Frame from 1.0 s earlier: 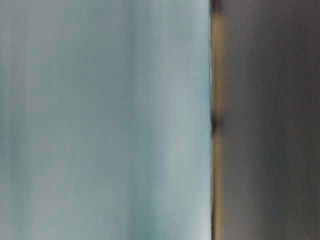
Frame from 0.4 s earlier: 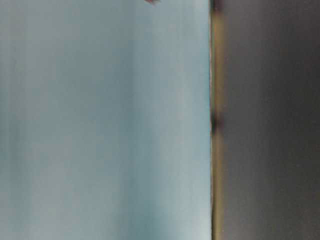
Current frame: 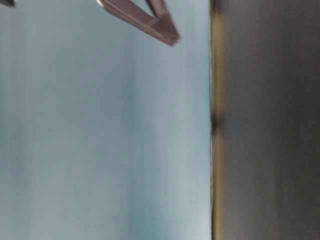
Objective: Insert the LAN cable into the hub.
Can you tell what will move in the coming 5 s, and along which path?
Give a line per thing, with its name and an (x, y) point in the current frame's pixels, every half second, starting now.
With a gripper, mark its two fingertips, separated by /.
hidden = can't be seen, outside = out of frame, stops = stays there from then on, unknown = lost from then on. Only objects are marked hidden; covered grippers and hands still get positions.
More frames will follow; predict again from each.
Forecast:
grey USB hub: hidden hidden hidden hidden hidden (292, 220) (283, 218) (282, 218) (282, 219) (271, 209) (259, 198)
left gripper: outside outside outside (319, 231)/(319, 224) (317, 234)/(315, 226) (297, 235)/(280, 228) (288, 233)/(271, 225) (286, 233)/(270, 225) (287, 233)/(271, 225) (278, 225)/(261, 217) (267, 216)/(251, 207)
right gripper: (173, 44)/(178, 38) (189, 52)/(195, 44) (181, 58)/(186, 50) (175, 62)/(181, 53) (199, 56)/(209, 42) (286, 66)/(314, 54) (317, 86)/(319, 72) (319, 92)/(319, 80) (319, 90)/(319, 83) (306, 103)/(305, 98) (291, 118)/(287, 114)

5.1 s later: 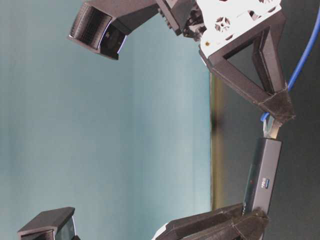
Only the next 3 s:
grey USB hub: (258, 197) (254, 192) (248, 185) (231, 179) (212, 177) (199, 167) (231, 174)
blue LAN cable: (296, 74) (298, 83) (300, 76) (287, 64) (264, 61) (258, 54) (276, 58)
left gripper: (266, 215)/(250, 205) (262, 209)/(245, 199) (254, 200)/(238, 188) (236, 192)/(221, 182) (217, 191)/(201, 181) (207, 179)/(192, 170) (237, 188)/(222, 180)
right gripper: (289, 119)/(285, 116) (296, 117)/(289, 117) (302, 113)/(293, 115) (286, 109)/(278, 110) (260, 106)/(253, 105) (242, 108)/(236, 105) (266, 113)/(259, 111)

